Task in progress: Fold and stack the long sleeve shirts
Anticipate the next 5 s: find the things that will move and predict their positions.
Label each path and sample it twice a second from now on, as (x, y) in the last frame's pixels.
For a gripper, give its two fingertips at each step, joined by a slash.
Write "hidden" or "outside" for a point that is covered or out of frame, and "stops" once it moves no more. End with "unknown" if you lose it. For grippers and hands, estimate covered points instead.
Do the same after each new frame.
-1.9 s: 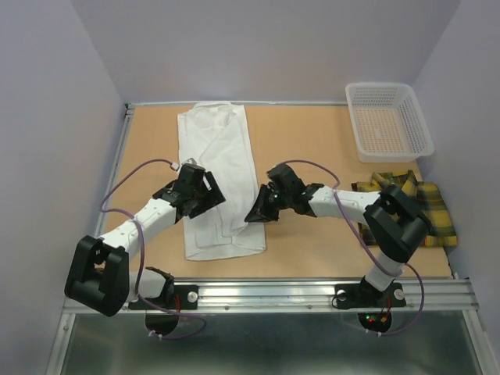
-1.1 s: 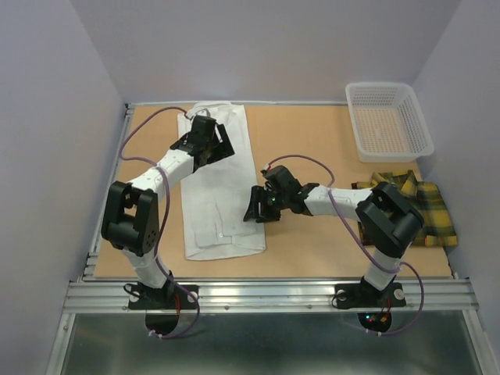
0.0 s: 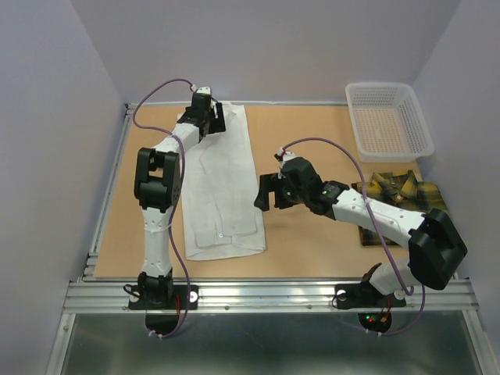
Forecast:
robot's left gripper: (203, 129)/(221, 127) (215, 124)/(230, 123) (222, 130)/(233, 130) (221, 128)/(224, 128) (206, 130)/(216, 128) (208, 122)/(214, 119) (204, 134)/(211, 131) (184, 161)/(201, 152) (179, 218)/(199, 205) (184, 223)/(201, 210) (190, 218)/(206, 206)
robot's right gripper: (255, 202)/(275, 198) (256, 203)/(276, 199) (259, 204)/(279, 201) (259, 205)/(280, 202) (259, 205)/(280, 202) (259, 205)/(280, 203) (261, 208)/(282, 207) (261, 211)/(281, 210) (258, 226)/(277, 228) (245, 223)/(258, 227) (256, 222)/(256, 222)

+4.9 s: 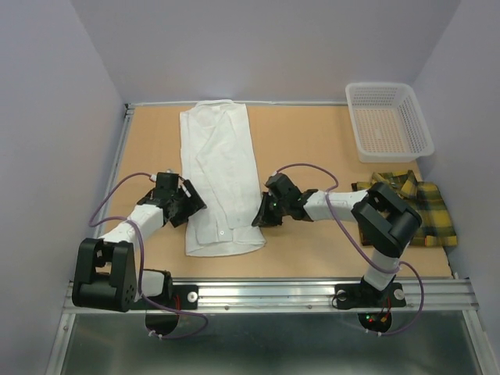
white long sleeve shirt: (221, 180) (227, 176) (227, 177) (226, 179) (226, 180) (227, 182) (233, 181) (231, 168) (226, 157) stops
robot's left gripper: (189, 218)/(206, 206) (196, 224)/(212, 212) (209, 232)/(219, 223) (209, 239)/(221, 230) (215, 243)/(225, 237) (225, 242)/(225, 242) (225, 238)/(225, 238) (225, 211)/(225, 211) (214, 186)/(214, 186) (207, 182)/(207, 182) (200, 180)/(204, 172)
robot's right gripper: (255, 223)/(255, 223) (267, 213)/(267, 213) (268, 214)/(268, 214) (270, 214)/(270, 214) (270, 213)/(270, 213) (271, 214)/(271, 214) (279, 219)/(279, 219) (265, 187)/(265, 187) (255, 163)/(255, 163) (249, 158)/(249, 158) (246, 156)/(254, 160)

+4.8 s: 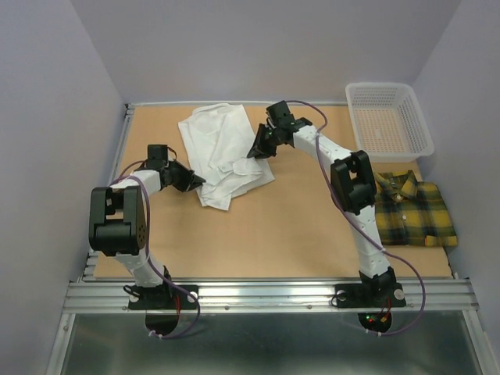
robot's left gripper: (204, 181)/(204, 180) (195, 178)/(206, 159) (168, 178)/(187, 163) (159, 193)/(181, 181) stops
robot's right gripper: (247, 157)/(249, 158) (244, 149)/(261, 157) (254, 163)/(271, 176) (240, 165)/(253, 180) (238, 164)/(250, 181) (232, 155)/(244, 171) (233, 157)/(245, 173) (233, 157)/(245, 173) (231, 155)/(243, 171) (224, 146)/(236, 162) (220, 117)/(232, 133)

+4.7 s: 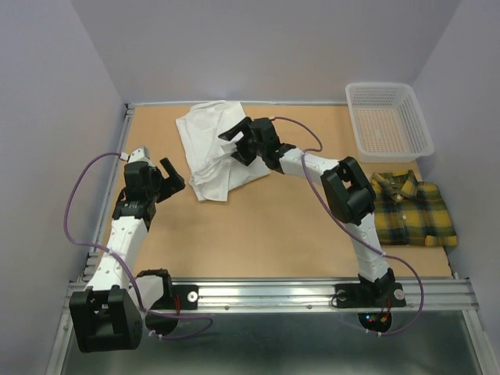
white long sleeve shirt: (221, 149) (221, 149) (221, 149) (221, 149) (223, 151) (252, 164) (259, 165) stops
robot's left gripper: (160, 190)/(182, 179) (161, 189)/(182, 178) (163, 188)/(185, 178) (181, 187)/(203, 180) (181, 172)/(204, 166) (190, 172)/(213, 168) (232, 188)/(253, 199) (237, 197)/(253, 211) (238, 177)/(251, 185) (233, 169)/(239, 171) (238, 163)/(240, 164)
robot's right gripper: (221, 135)/(232, 152) (224, 117)/(237, 130) (249, 138)/(261, 142) (259, 152)/(270, 155) (266, 171)/(266, 171) (301, 179)/(301, 179) (299, 166)/(317, 169) (303, 168)/(322, 172) (303, 175)/(322, 179) (304, 178)/(322, 182) (302, 182)/(319, 184)

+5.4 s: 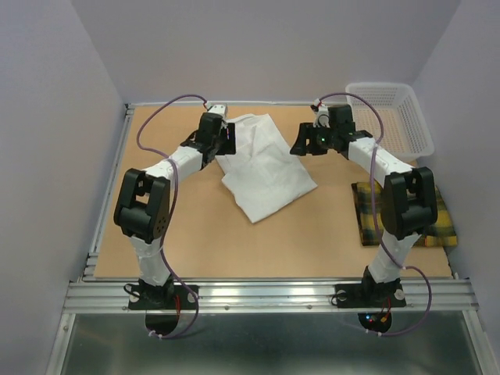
robot's left gripper: (217, 145)/(234, 145) (221, 153)/(236, 152) (220, 154)/(234, 153) (219, 154)/(233, 152) (219, 154)/(233, 152) (212, 121)/(226, 116) (242, 174)/(252, 172) (237, 178)/(246, 174) stops
robot's right gripper: (290, 153)/(302, 152) (271, 147)/(280, 146) (272, 150)/(272, 150) (278, 147)/(278, 147) (278, 144)/(282, 143) (277, 126)/(294, 128) (272, 163)/(285, 168) (241, 180)/(251, 183) (245, 210)/(255, 212) (274, 196)/(283, 201) (279, 168)/(289, 172)

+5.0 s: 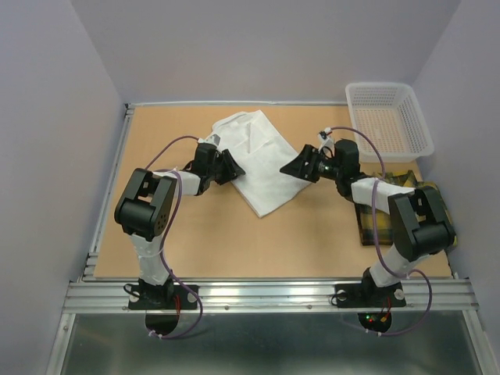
white long sleeve shirt: (263, 162) (263, 162) (263, 162) (263, 162) (261, 166) (260, 186) (259, 196) (248, 194) (239, 193) stops
robot's left gripper: (236, 176)/(244, 172) (236, 177)/(244, 172) (236, 177)/(243, 173) (236, 177)/(244, 173) (236, 183)/(243, 178) (244, 207)/(254, 200) (216, 199)/(227, 194) (200, 202)/(210, 196) (209, 190)/(231, 185) (281, 201)/(302, 210) (294, 215)/(310, 226)
robot's right gripper: (280, 170)/(290, 174) (292, 171)/(302, 178) (290, 150)/(300, 157) (257, 145)/(266, 150) (277, 133)/(286, 139) (291, 138)/(305, 141) (302, 197)/(308, 198) (281, 206)/(288, 206) (284, 184)/(307, 184) (337, 170)/(360, 181) (340, 175)/(363, 187)

